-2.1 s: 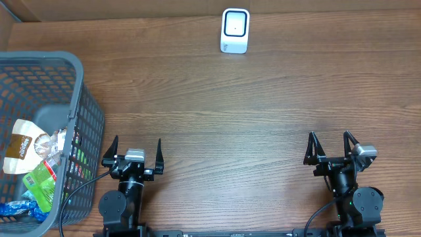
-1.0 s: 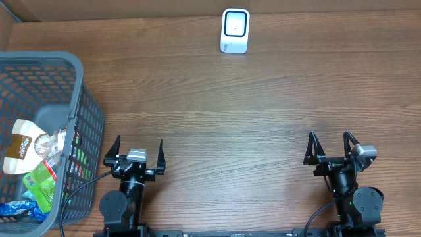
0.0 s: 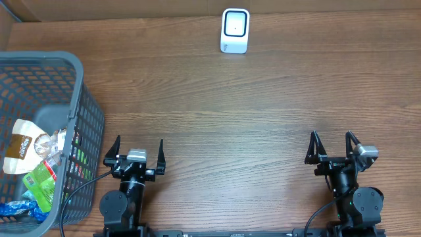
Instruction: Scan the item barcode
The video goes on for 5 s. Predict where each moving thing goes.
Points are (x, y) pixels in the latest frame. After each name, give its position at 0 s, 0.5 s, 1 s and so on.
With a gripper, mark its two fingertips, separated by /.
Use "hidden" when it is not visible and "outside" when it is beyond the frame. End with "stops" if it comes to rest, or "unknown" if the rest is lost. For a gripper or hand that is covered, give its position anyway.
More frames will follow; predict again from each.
green candy bag: (50, 181) (50, 181) (50, 181) (50, 181) (50, 181) (50, 181) (51, 180) (54, 178) (57, 175) (57, 171) (58, 167)
beige and brown snack pouch: (37, 147) (37, 147) (37, 147) (37, 147) (37, 147) (37, 147) (37, 146) (37, 145) (41, 138) (43, 134) (43, 131)
robot's left gripper: (121, 137)/(157, 140) (123, 136)/(159, 140) (121, 135)/(158, 139) (108, 112)/(149, 116) (98, 81)/(140, 84) (71, 70)/(116, 62) outside/(14, 140) (53, 194)/(58, 163) (59, 190)/(62, 171) (53, 160)/(53, 160) (42, 172)/(51, 137)
robot's right gripper: (314, 132)/(347, 132) (316, 131)/(349, 131) (317, 130)/(350, 128) (329, 117)/(368, 114) (324, 85)/(365, 84) (305, 73)/(341, 72) (302, 76)/(338, 76) (299, 76)/(333, 77) stops

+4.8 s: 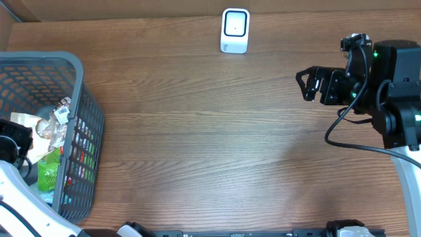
green candy bag: (58, 167) (59, 166) (64, 163) (64, 159) (63, 171) (63, 171) (64, 170) (66, 169) (53, 140) (63, 136) (70, 137)
beige and brown snack pouch: (43, 132) (43, 130) (42, 128) (46, 129) (48, 140) (48, 140) (47, 132) (49, 126) (46, 131) (44, 141) (43, 146)
light teal packet: (42, 194) hidden (38, 196) (53, 191) (54, 197) (54, 197) hidden hidden (62, 194) stops
blue cookie pack: hidden (21, 209) (25, 210) (37, 213) (38, 213) hidden (38, 213) (42, 216) hidden (45, 215) hidden
robot's left gripper: (23, 141)/(25, 137) (71, 184)/(73, 152) (73, 158)/(73, 157) (67, 142)/(67, 142) (13, 93)/(13, 93) (50, 150)/(62, 124) (76, 178)/(83, 147) (79, 161)/(79, 160) (48, 130)/(48, 130) (42, 95)/(42, 94) (24, 113)/(49, 82)

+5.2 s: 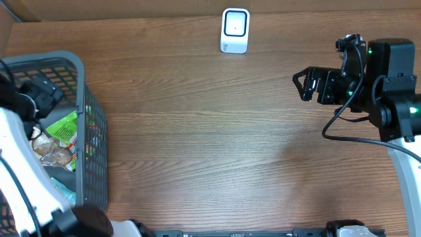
green candy bag: (70, 137) (70, 137) (71, 136) (43, 97) (56, 68) (158, 66) (205, 92) (210, 100) (211, 112) (209, 117) (207, 119)
beige and brown snack pouch: (43, 146) (41, 148) (38, 144) (39, 142) (39, 141) (35, 143) stops
light teal packet: (62, 194) hidden hidden hidden hidden (47, 194) stops
robot's left gripper: (35, 128)/(59, 96) (70, 147)/(91, 122) (87, 139)/(88, 139) (60, 110)/(60, 110) (55, 68)/(56, 67) (163, 72)/(163, 71) (204, 98)/(204, 98) (207, 106)/(207, 106) (212, 113)/(212, 113) (201, 120)/(220, 118) (192, 77)/(214, 77)

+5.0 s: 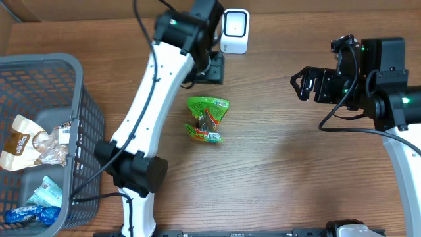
beige and brown snack pouch: (35, 143) (35, 143) (35, 143) (35, 143) (35, 143) (34, 143) (33, 143) (27, 126) (38, 83) (128, 52) (234, 90)
robot's left gripper: (195, 78)/(216, 79) (111, 56)/(138, 47) (25, 121)/(45, 100) (39, 151)/(54, 125) (50, 166)/(66, 136) (51, 166)/(66, 136) (60, 163)/(68, 146) (65, 149)/(65, 148) (21, 99)/(22, 98) (156, 84)/(157, 84) (231, 119)/(232, 119)

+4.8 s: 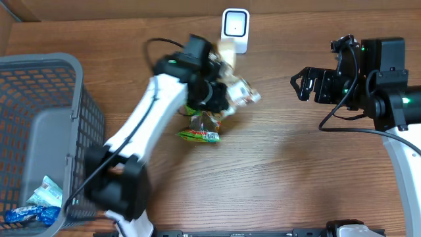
beige and brown snack pouch: (232, 80) (239, 108) stops
light teal packet: (47, 194) (47, 194) hidden hidden (47, 194) (47, 194) hidden (51, 165) (43, 99) (116, 88) (170, 124)
robot's left gripper: (224, 107)/(225, 107) (224, 126)/(236, 127) (204, 97)/(220, 97) (76, 83)/(104, 72) (13, 190)/(30, 152) (42, 207)/(52, 173) (54, 213)/(65, 183) (55, 191)/(56, 190) (35, 116)/(35, 115) (145, 92)/(146, 92) (160, 132)/(180, 131)

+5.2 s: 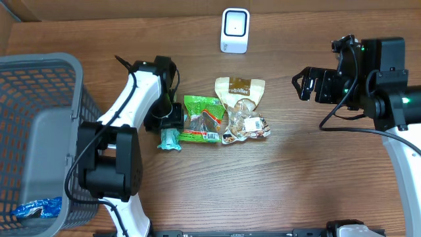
light teal packet: (171, 132) (171, 132) (171, 132) (171, 132) (171, 132) (171, 132) (171, 132) (171, 132) (169, 131) (164, 130) (160, 129)
blue cookie pack: (38, 209) (38, 209) (38, 209) (38, 209) hidden hidden (95, 61) (158, 94) (202, 128) (192, 153) (185, 172)
robot's left gripper: (160, 131)/(178, 130) (119, 81)/(143, 74) (12, 170)/(37, 131) (53, 204)/(63, 169) (74, 208)/(78, 190) (57, 169)/(57, 169) (79, 79)/(79, 79) (202, 110)/(202, 110) (210, 134)/(210, 134) (197, 111)/(218, 111) (194, 80)/(216, 78)
robot's right gripper: (294, 81)/(326, 83) (294, 83)/(326, 85) (294, 83)/(326, 85) (293, 81)/(326, 83) (292, 82)/(324, 85) (291, 82)/(324, 85) (291, 82)/(324, 85) (292, 82)/(324, 84) (292, 82)/(324, 84) (291, 81)/(323, 84) (281, 83)/(310, 87)

